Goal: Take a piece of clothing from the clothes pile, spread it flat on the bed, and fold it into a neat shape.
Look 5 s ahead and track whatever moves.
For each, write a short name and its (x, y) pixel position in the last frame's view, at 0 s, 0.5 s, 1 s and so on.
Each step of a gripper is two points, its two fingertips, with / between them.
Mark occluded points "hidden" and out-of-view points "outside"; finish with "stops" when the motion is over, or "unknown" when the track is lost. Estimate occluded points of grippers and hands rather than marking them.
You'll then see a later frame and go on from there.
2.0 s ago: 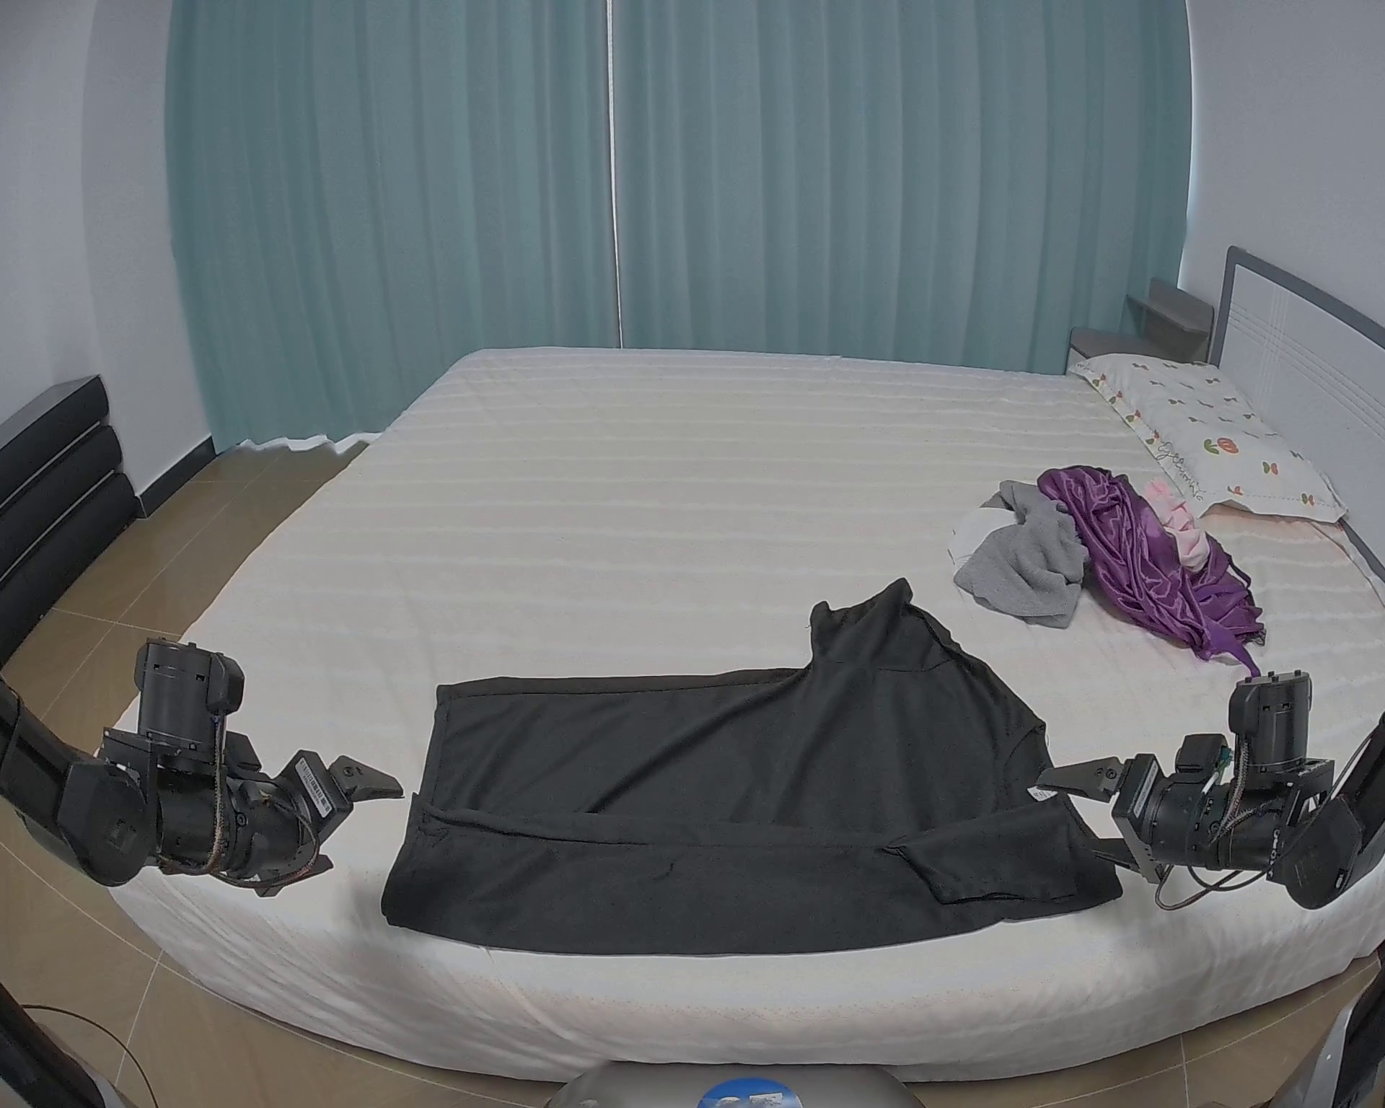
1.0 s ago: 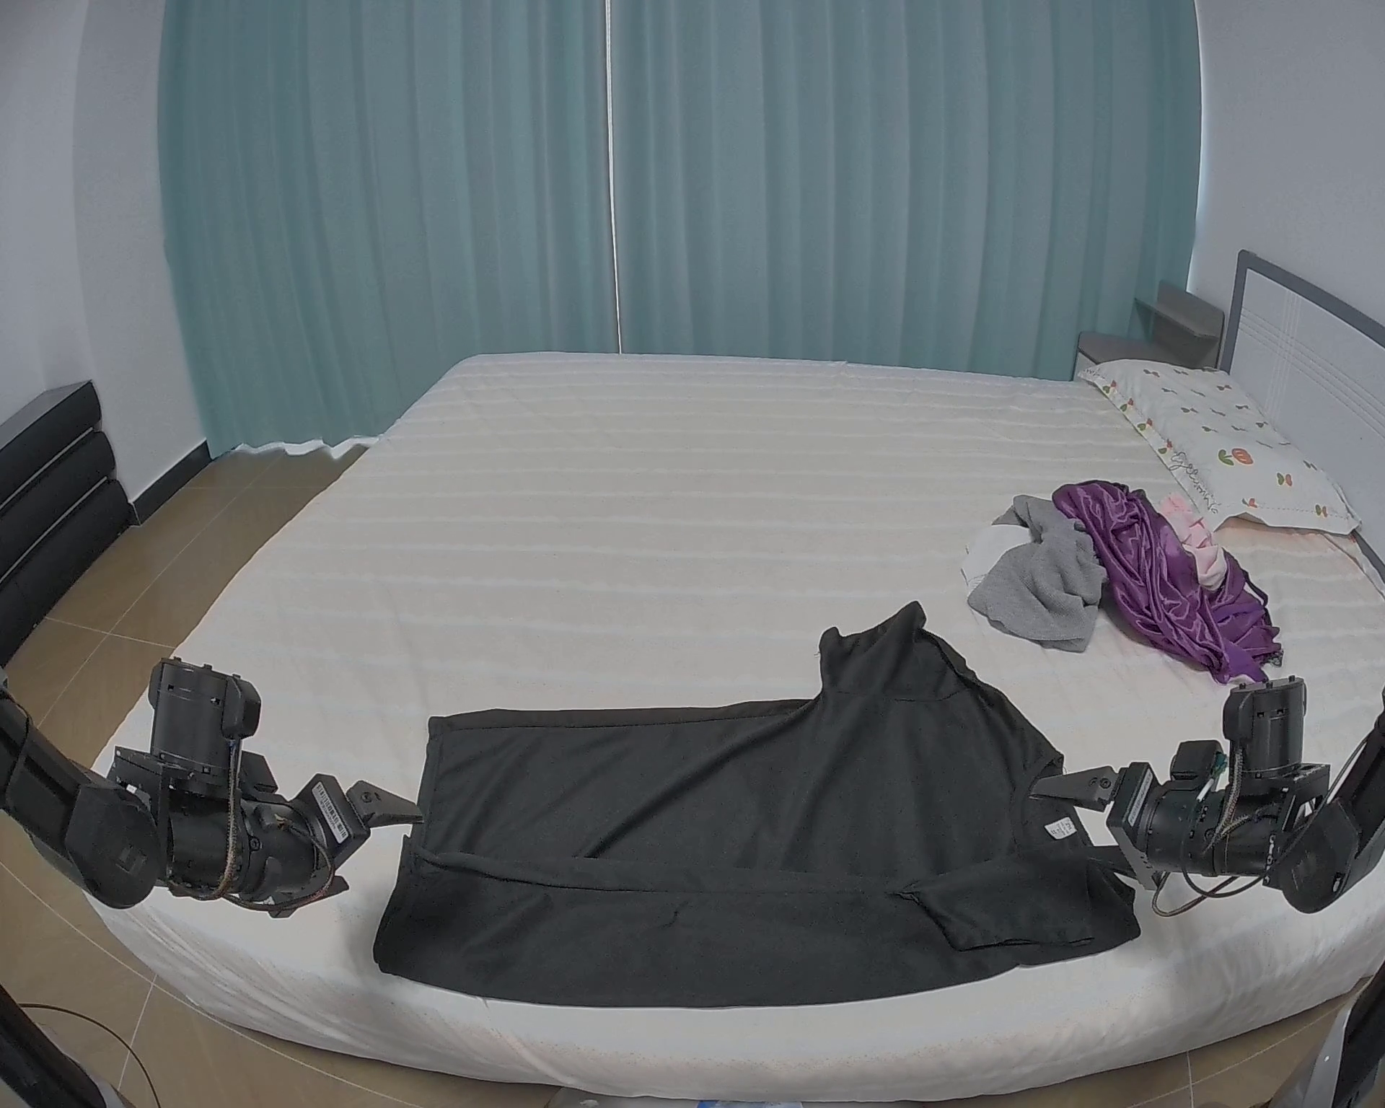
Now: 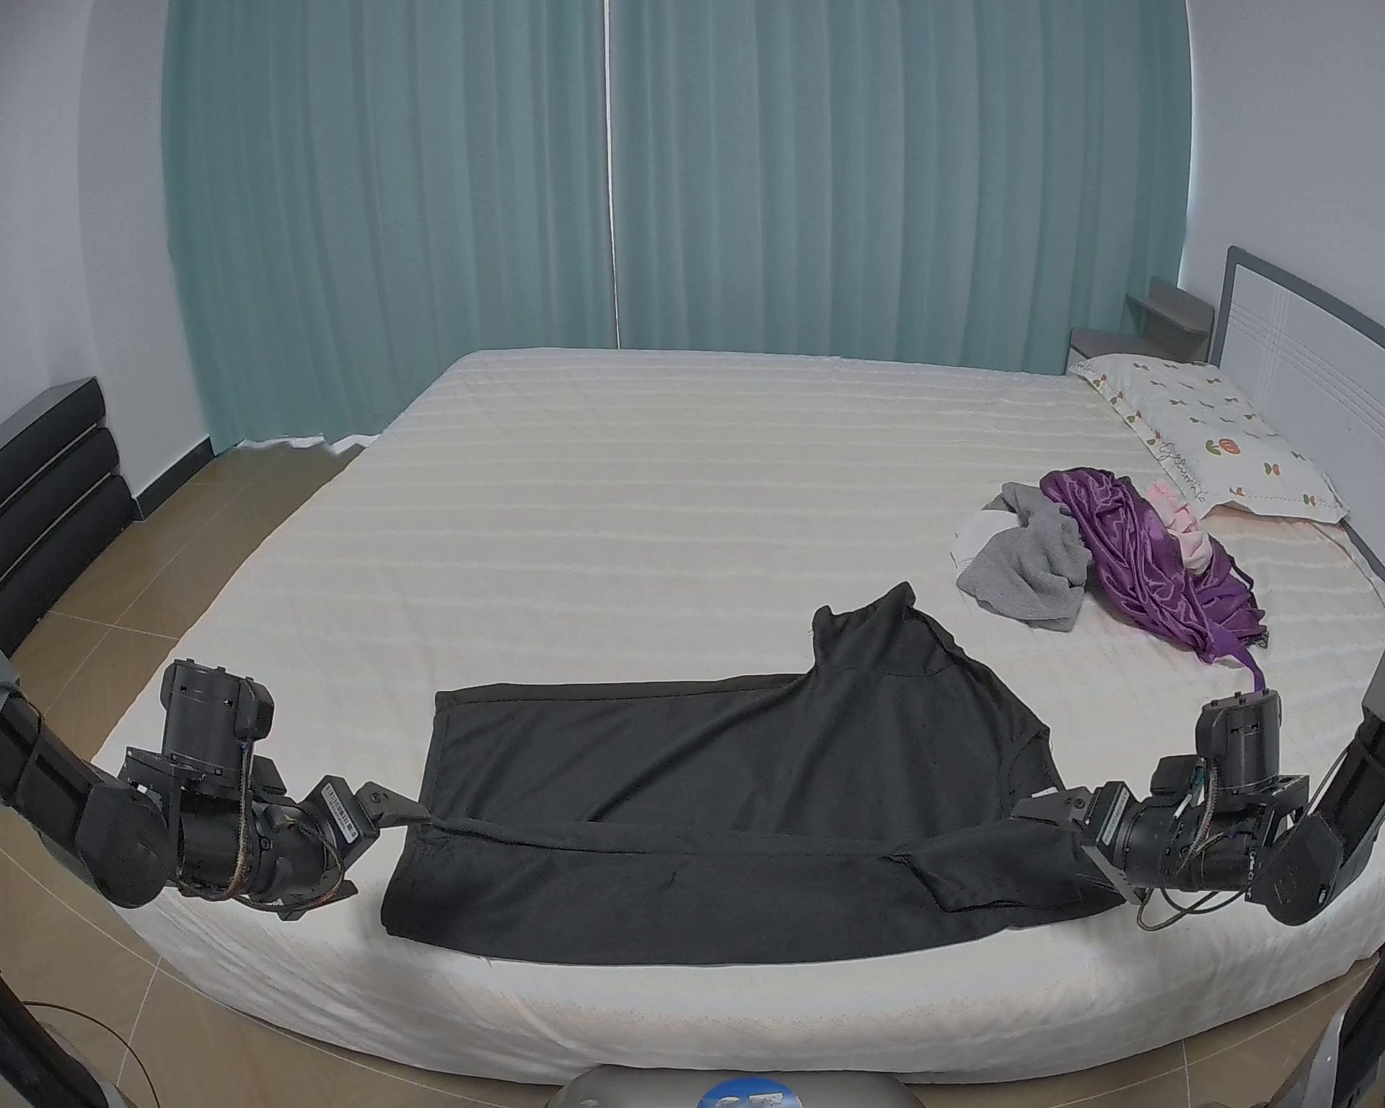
black shirt: (766, 807) (752, 803) (738, 799) (729, 790) (729, 790) (729, 790) (729, 790) (729, 790) (729, 790) (729, 790) (727, 811)
robot's right gripper: (1019, 812)/(1072, 867) (961, 851)/(1021, 909) (932, 857)/(992, 914) (939, 834)/(998, 894) (940, 838)/(997, 898) (956, 821)/(1012, 884) (998, 808)/(1055, 868) (1008, 856)/(1019, 866) (1029, 856)/(1032, 858) (1012, 808)/(1067, 864) (1048, 758)/(1097, 821)

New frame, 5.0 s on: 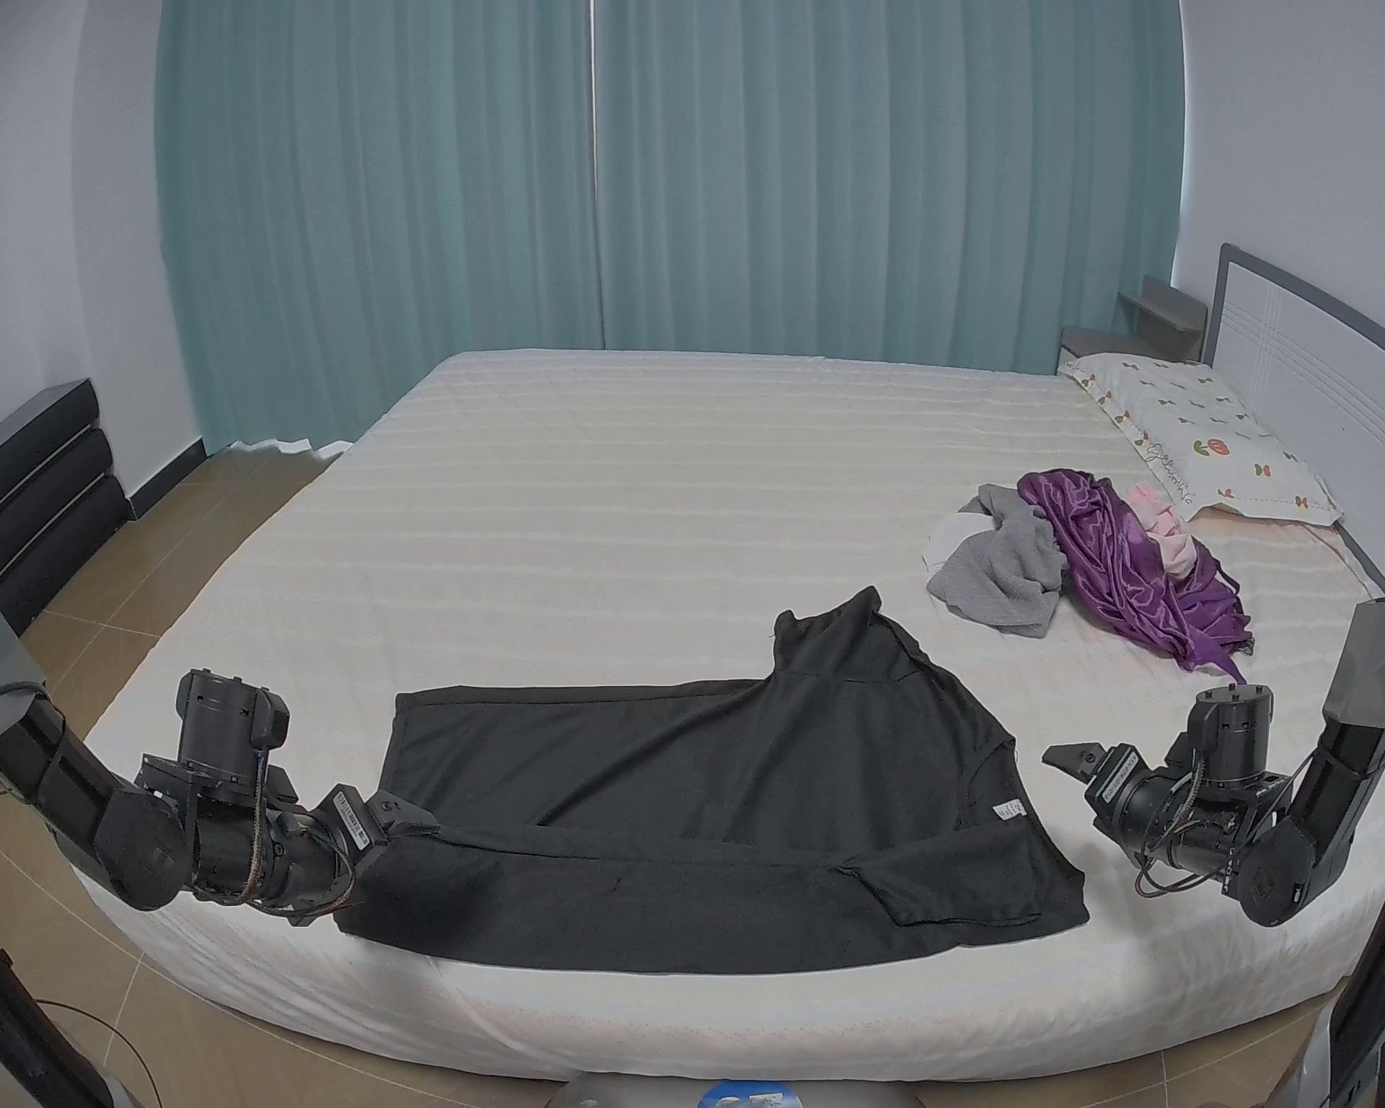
black shirt: (727, 811) (727, 820) (727, 835) stops
robot's left gripper: (362, 891)/(432, 823) (365, 879)/(429, 805) (365, 877)/(428, 804) (362, 753)/(424, 679) (383, 697)/(444, 643) (380, 736)/(437, 686) (392, 722)/(437, 672) (392, 701)/(395, 698) (380, 694)/(382, 691) stops
robot's right gripper: (1048, 758)/(1097, 821) (1045, 759)/(1092, 823) (1043, 762)/(1090, 826) (1033, 765)/(1077, 831) (1029, 766)/(1073, 833) (1024, 769)/(1067, 836) (1022, 774)/(1066, 840) (1026, 768)/(1069, 834) (1025, 752)/(1069, 819) (965, 666)/(1018, 722) (895, 655)/(960, 686)

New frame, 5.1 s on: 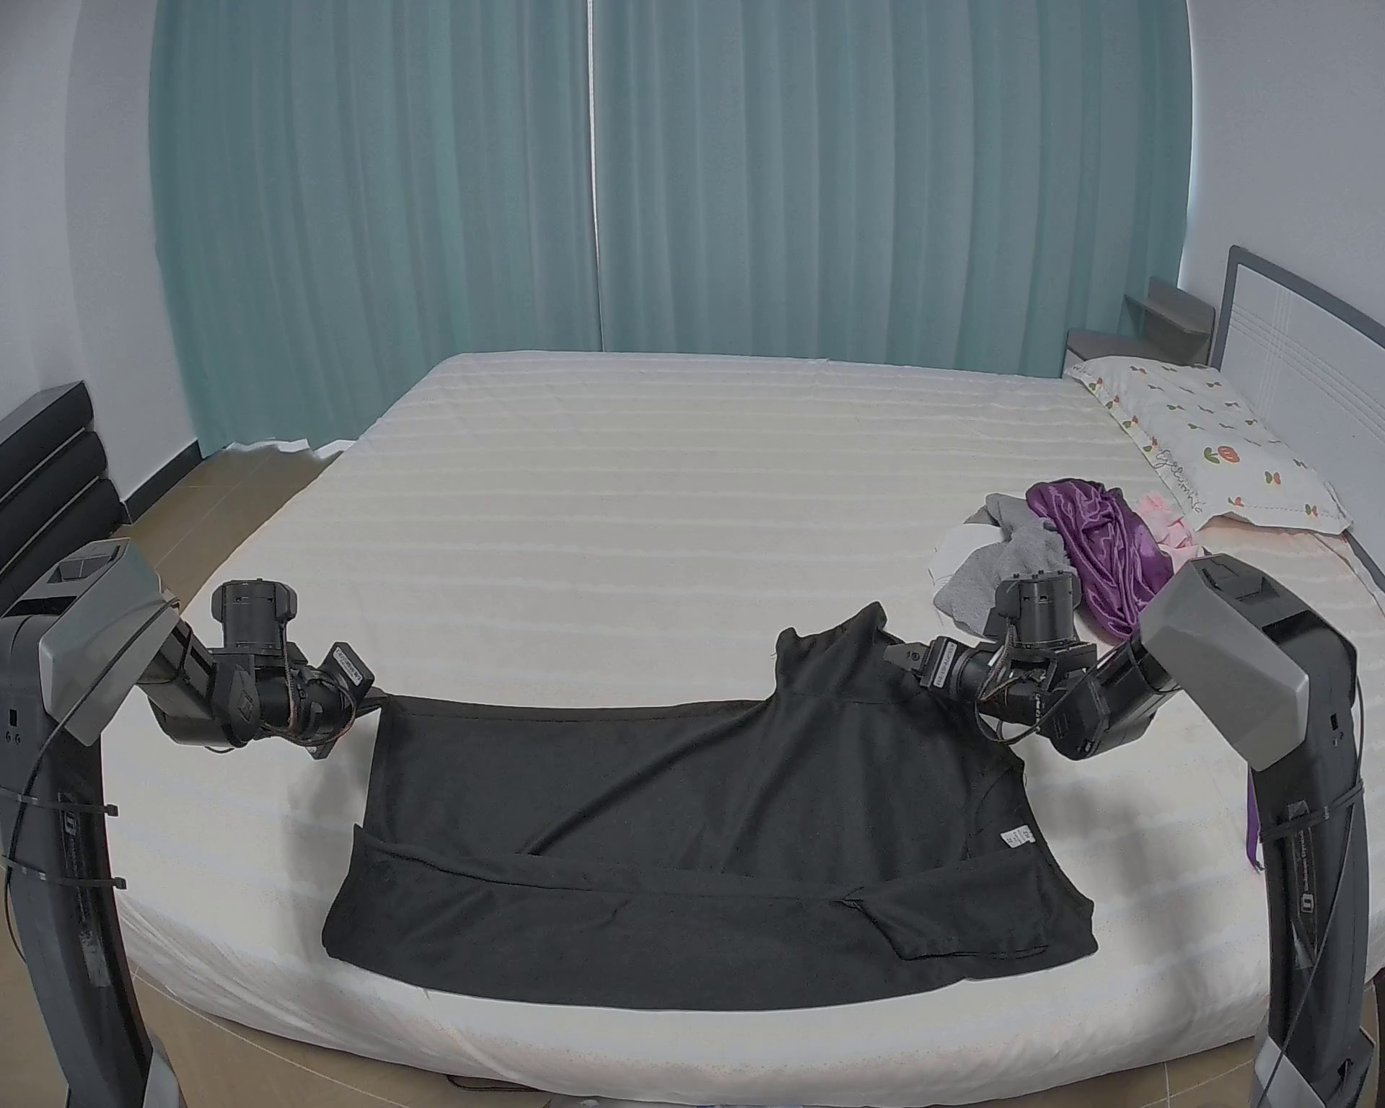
robot's left gripper: (380, 699)/(382, 695) (380, 698)/(383, 694) (380, 697)/(382, 693) (380, 696)/(382, 692) (378, 691)/(380, 688) (369, 674)/(372, 670) (356, 658)/(359, 654) (349, 656)/(351, 653) (359, 669)/(361, 665) stops
robot's right gripper: (891, 657)/(958, 686) (933, 669)/(937, 670) (937, 662)/(946, 667) (901, 639)/(952, 672) (935, 652)/(938, 654) (957, 622)/(960, 625) (980, 610)/(983, 612) (992, 623)/(995, 625) (907, 633)/(960, 673) (908, 662)/(939, 683) (944, 667)/(947, 669)

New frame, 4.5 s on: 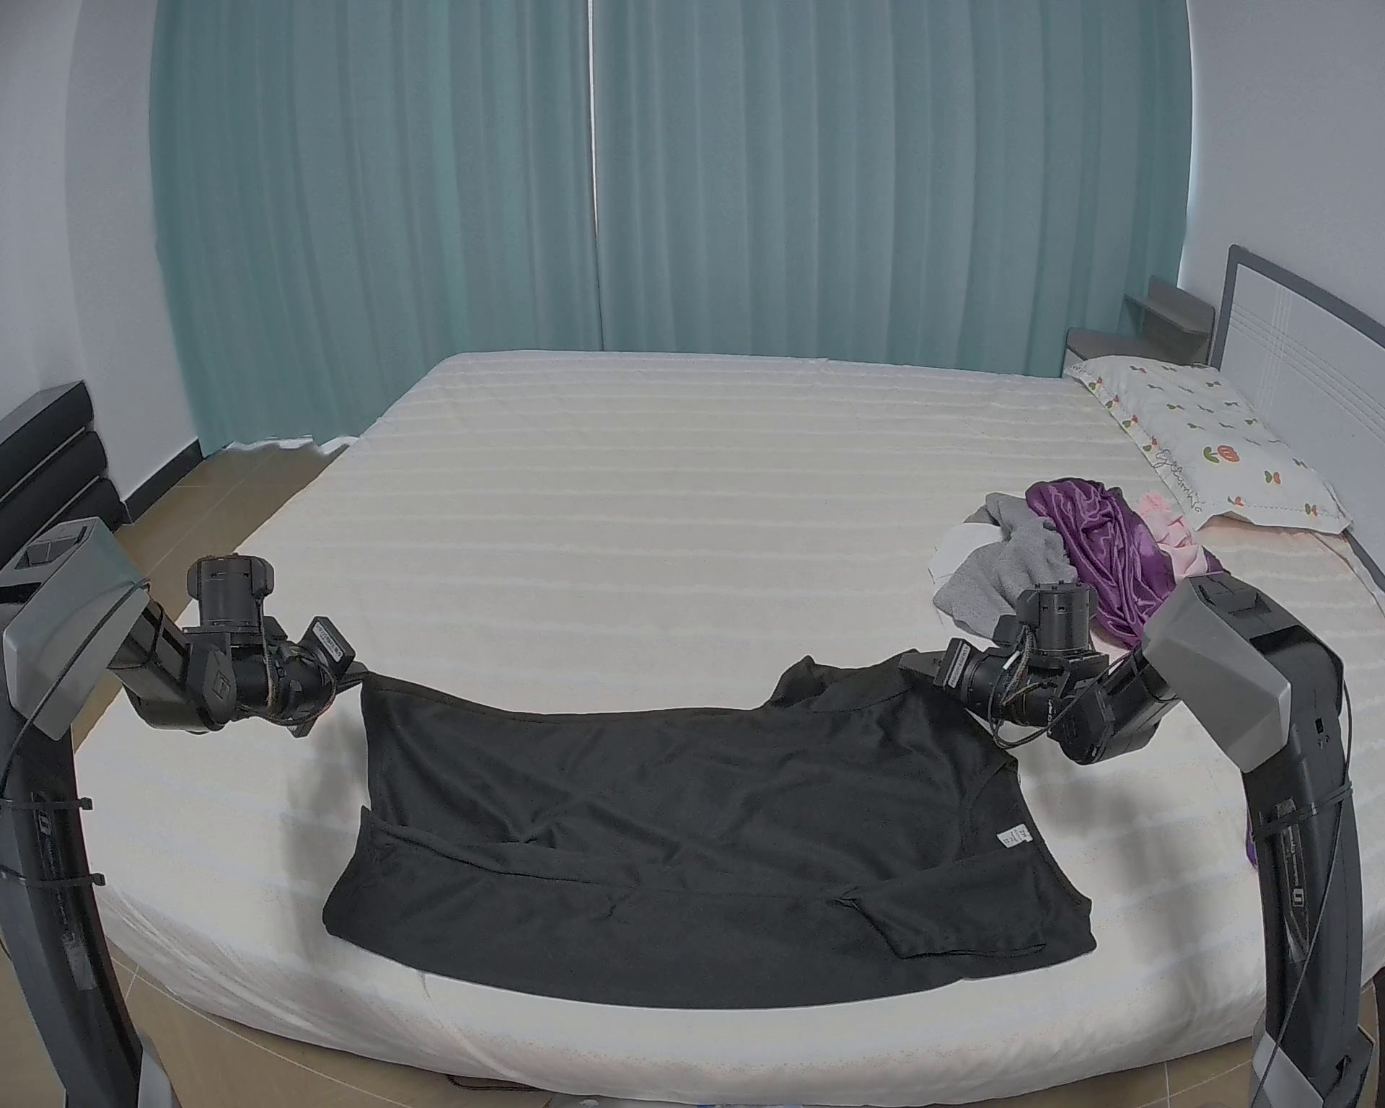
black shirt: (708, 840) (709, 834) (710, 829) (710, 823) (709, 823) (708, 827) (706, 831) (708, 844) (712, 861) (716, 879) (716, 881)
robot's left gripper: (362, 673)/(364, 670) (362, 672)/(365, 668) (359, 664)/(361, 660) (356, 657)/(358, 653) (358, 660)/(360, 656) (352, 647)/(354, 643) (353, 667)/(356, 664) (345, 700)/(348, 696) (340, 747)/(343, 744) (341, 792)/(344, 789) (327, 830)/(364, 793)
robot's right gripper: (908, 662)/(939, 683) (944, 667)/(947, 669) (974, 630)/(977, 633) (988, 636)/(991, 639) (1001, 636)/(1004, 639) (994, 631)/(997, 634) (994, 663)/(996, 666) (1013, 711)/(1015, 714) (1027, 763)/(1030, 765) (1035, 820)/(1038, 822) (1012, 823)/(1053, 846)

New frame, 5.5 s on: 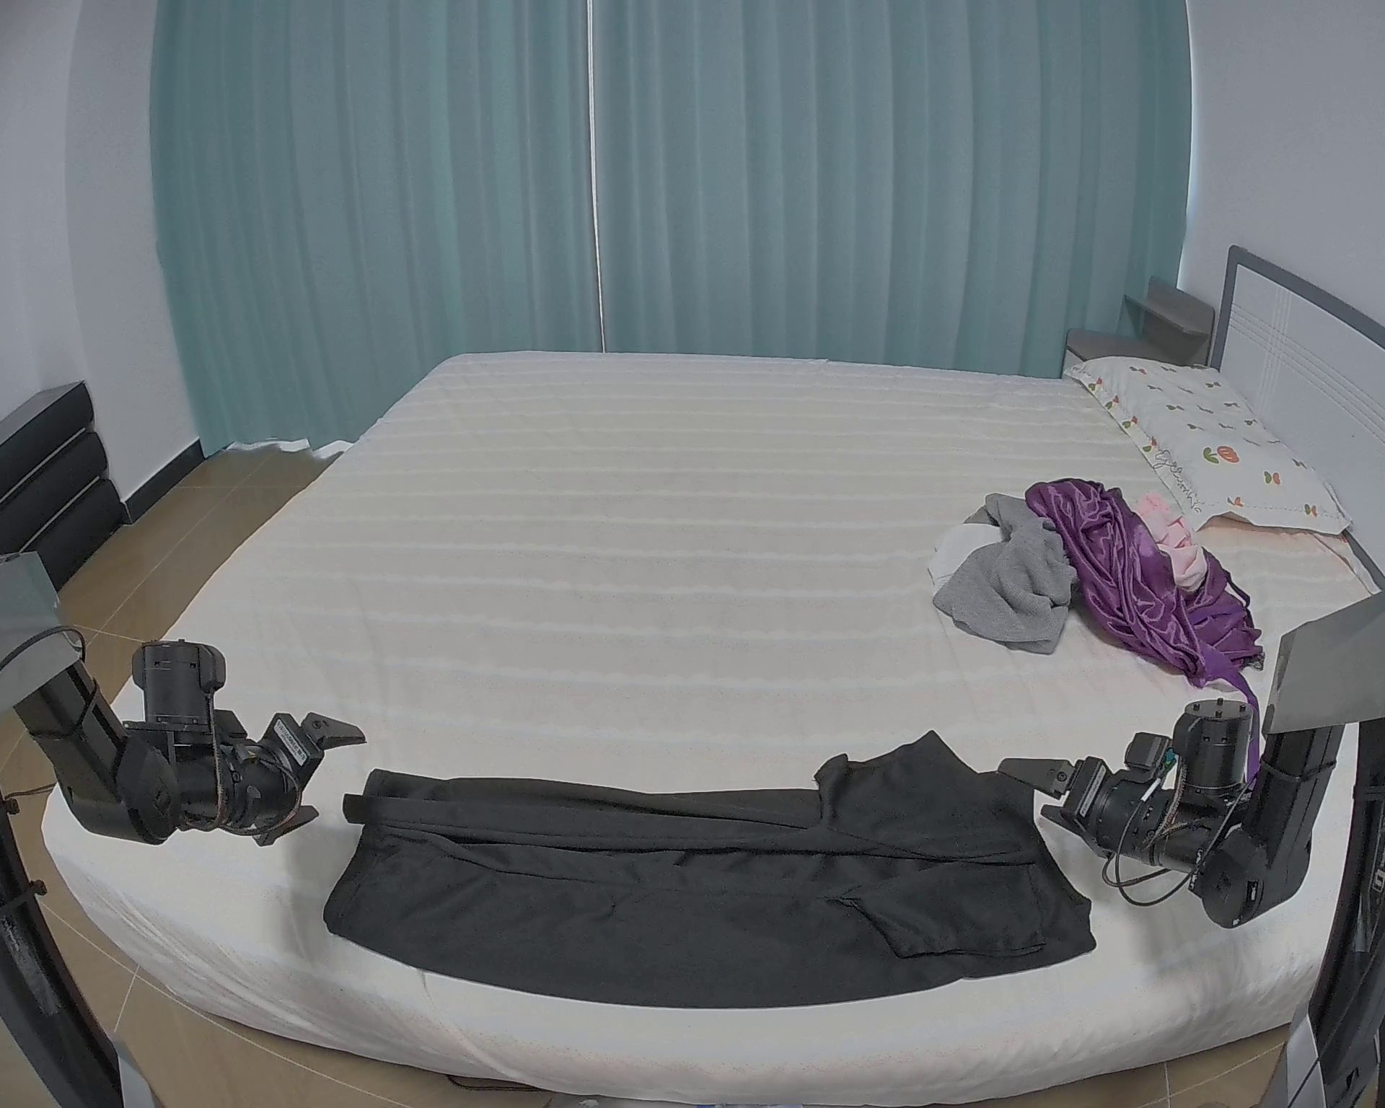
robot's left gripper: (314, 808)/(359, 736) (311, 856)/(366, 795) (337, 842)/(400, 812) (364, 865)/(371, 862) (328, 893)/(331, 891) (323, 888)/(386, 864) (356, 885)/(359, 884) (332, 909)/(335, 907) (332, 933)/(336, 932) (300, 895)/(354, 853) (345, 869)/(405, 823)
robot's right gripper: (1004, 767)/(1046, 810) (1013, 780)/(1052, 833) (1018, 796)/(1056, 849) (1018, 803)/(1056, 856) (1018, 804)/(1054, 857) (1017, 808)/(1054, 861) stops

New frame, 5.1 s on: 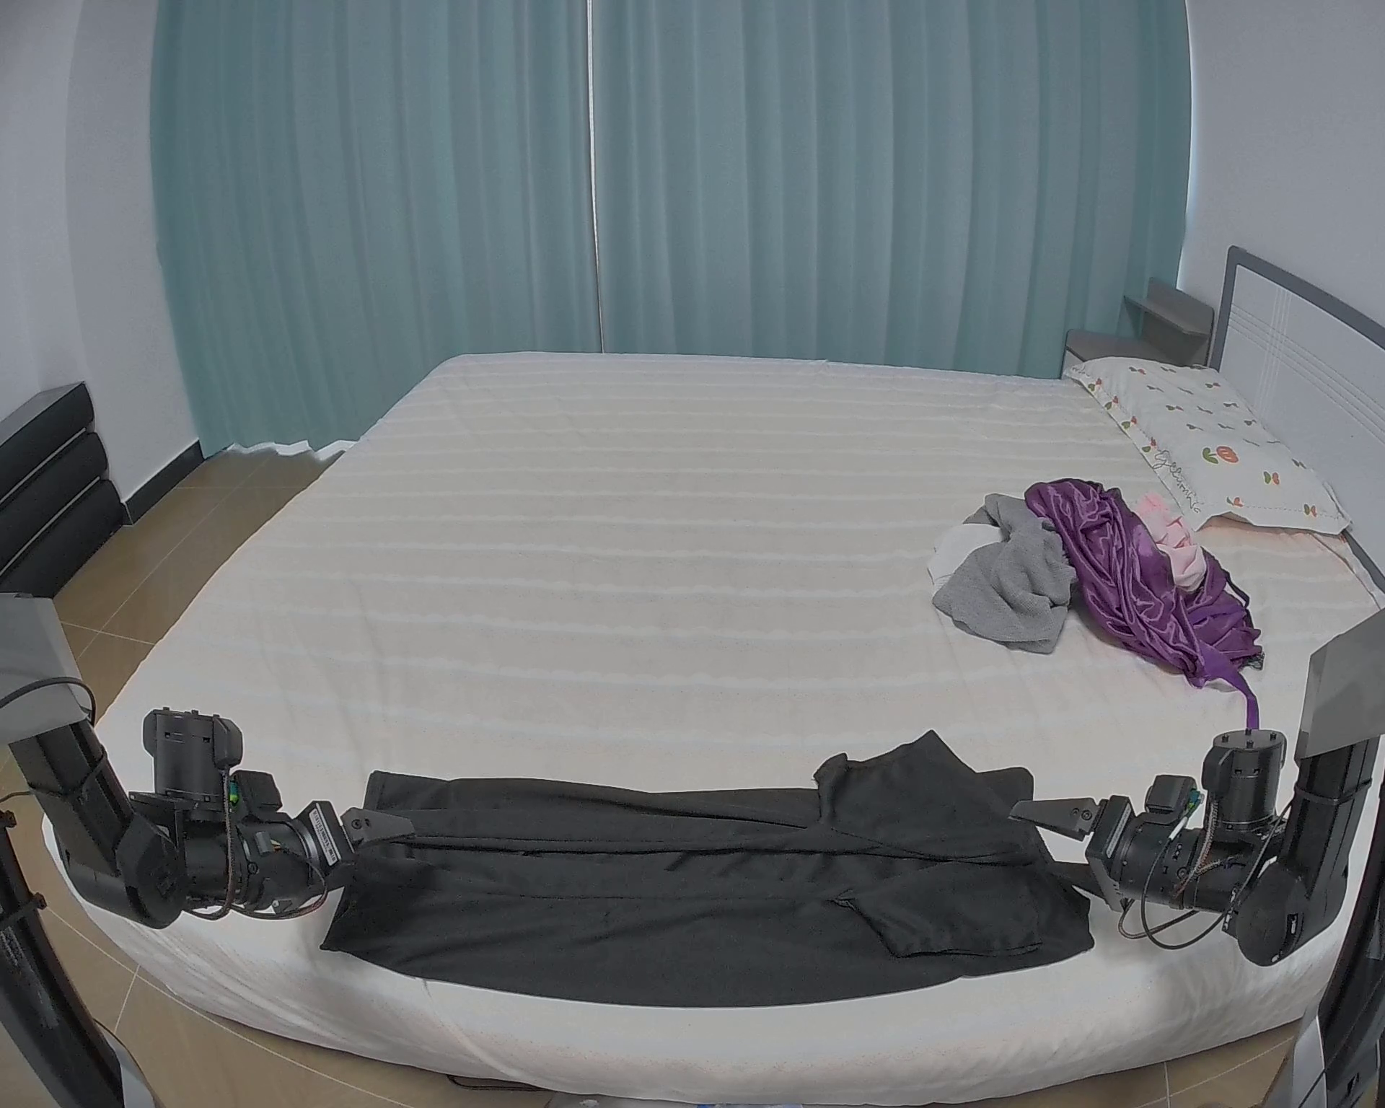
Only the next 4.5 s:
robot's left gripper: (349, 873)/(409, 827) (353, 886)/(414, 840) (360, 881)/(422, 831) (383, 864)/(390, 859) (361, 841)/(364, 838) (335, 829)/(338, 826) stops
robot's right gripper: (1017, 811)/(1051, 865) (1018, 814)/(1052, 868) (1016, 817)/(1051, 872) (1017, 818)/(1051, 872) (1020, 808)/(1055, 860) (1009, 821)/(1048, 866) (1005, 818)/(1045, 857) (998, 837)/(1043, 870) (1023, 867)/(1026, 869) (1043, 861)/(1045, 863)

